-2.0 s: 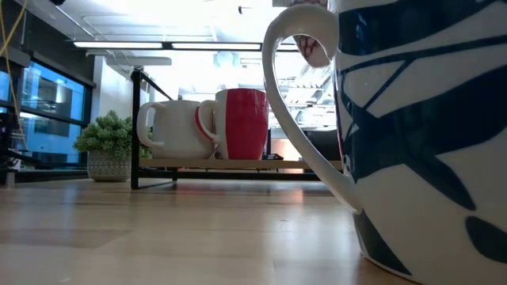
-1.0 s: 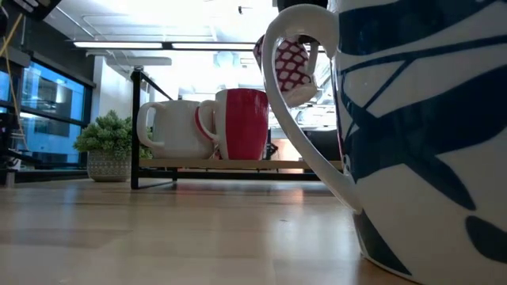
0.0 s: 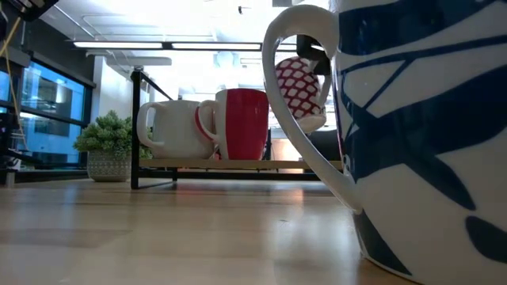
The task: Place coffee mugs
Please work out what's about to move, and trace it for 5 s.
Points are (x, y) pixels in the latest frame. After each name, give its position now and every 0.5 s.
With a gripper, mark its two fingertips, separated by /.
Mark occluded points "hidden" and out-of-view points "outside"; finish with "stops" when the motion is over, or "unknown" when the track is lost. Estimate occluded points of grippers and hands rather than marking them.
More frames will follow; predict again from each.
red lattice-patterned mug: (299, 94) (302, 107) (300, 124) (295, 124) stops
robot's right gripper: (314, 81)/(317, 81) (318, 94)/(321, 94) (315, 111)/(318, 111) (311, 121)/(314, 122) (312, 126)/(314, 127) (313, 131)/(318, 132) (315, 129)/(322, 130) (321, 130)/(328, 132) (321, 131)/(328, 132) (316, 128)/(333, 132) (315, 127)/(334, 129)

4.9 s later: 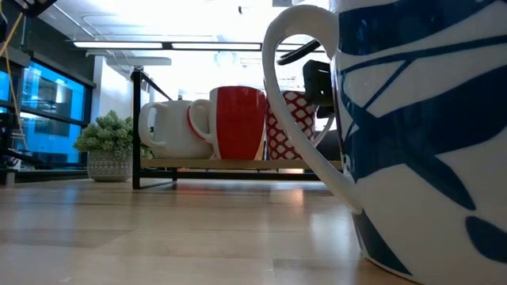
robot's right gripper: (314, 125)/(333, 128) (316, 127)/(334, 129) (317, 122)/(335, 125) (331, 28)/(347, 42) outside outside outside outside outside outside outside

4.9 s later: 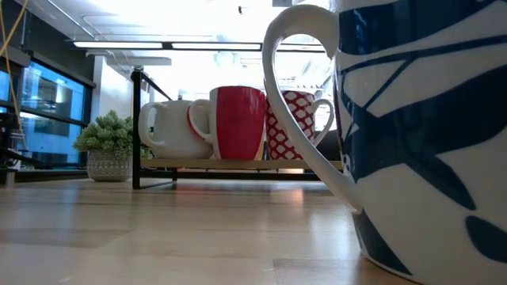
robot's left gripper: outside outside outside outside outside outside outside (361, 17)/outside (335, 59)/(363, 18) (339, 101)/(373, 67) (352, 120)/(387, 91)
robot's right gripper: outside outside (396, 5)/(390, 12) (398, 20)/(394, 24) (440, 5)/(438, 6) (430, 12)/(429, 13) (432, 23)/(431, 24) (434, 29)/(433, 30) (435, 31)/(434, 32) (436, 35)/(435, 36) (436, 35)/(435, 36)

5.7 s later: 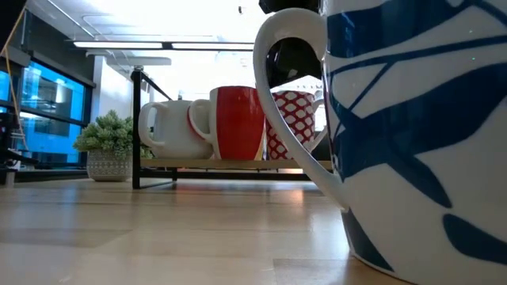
white mug with blue leaf pattern: (411, 135) (403, 128) (395, 121) (385, 115) (375, 110) (371, 111) (367, 120) (359, 131) (358, 137) (357, 143) (357, 144)
robot's left gripper: (371, 111)/(398, 85) (374, 105)/(375, 104) (367, 123)/(368, 122) (348, 92)/(349, 91) (336, 103)/(336, 102) (331, 111)/(332, 111) (322, 123)/(323, 123) (320, 128)/(323, 127) (321, 128)/(329, 126) (322, 129)/(340, 122) (339, 84)/(355, 72)

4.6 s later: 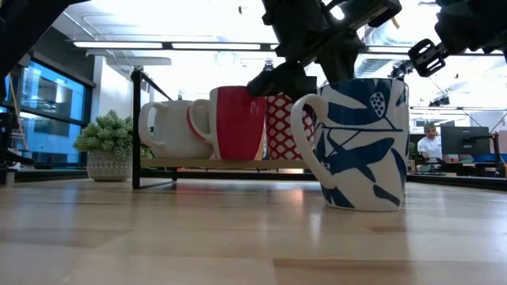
robot's left gripper: (323, 129)/(341, 121) (339, 66)/(354, 53) (226, 5)/outside outside outside (50, 48)/(17, 29) (103, 54)/(83, 41) (121, 53)/(105, 42) (126, 45)/(110, 33) stops
robot's right gripper: (432, 29)/(431, 30) (432, 29)/(431, 30) (408, 45)/(407, 46) (392, 22)/(392, 23) outside outside outside outside outside outside outside

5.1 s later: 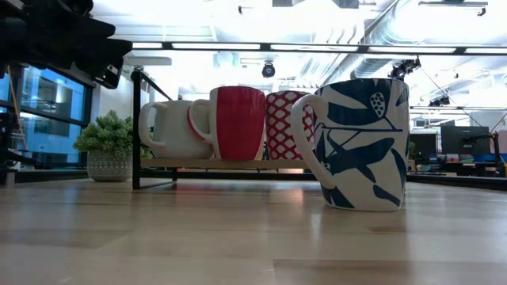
dark blue mug: hidden hidden hidden hidden hidden hidden (453, 17) (382, 23) (315, 42) hidden hidden
robot's left gripper: (128, 46)/(114, 34) (131, 47)/(117, 36) (131, 47)/(117, 36) (131, 47)/(117, 36) (131, 47)/(117, 36) (131, 48)/(117, 37) (133, 50)/(120, 41) (132, 50)/(119, 42) (126, 66)/(110, 58) (129, 68)/(114, 60) (129, 69)/(114, 60)
robot's right gripper: outside outside outside outside outside outside (452, 84)/(452, 84) (334, 4)/(334, 4) (283, 39)/(283, 39) (279, 69)/(279, 69) (281, 101)/(281, 101)

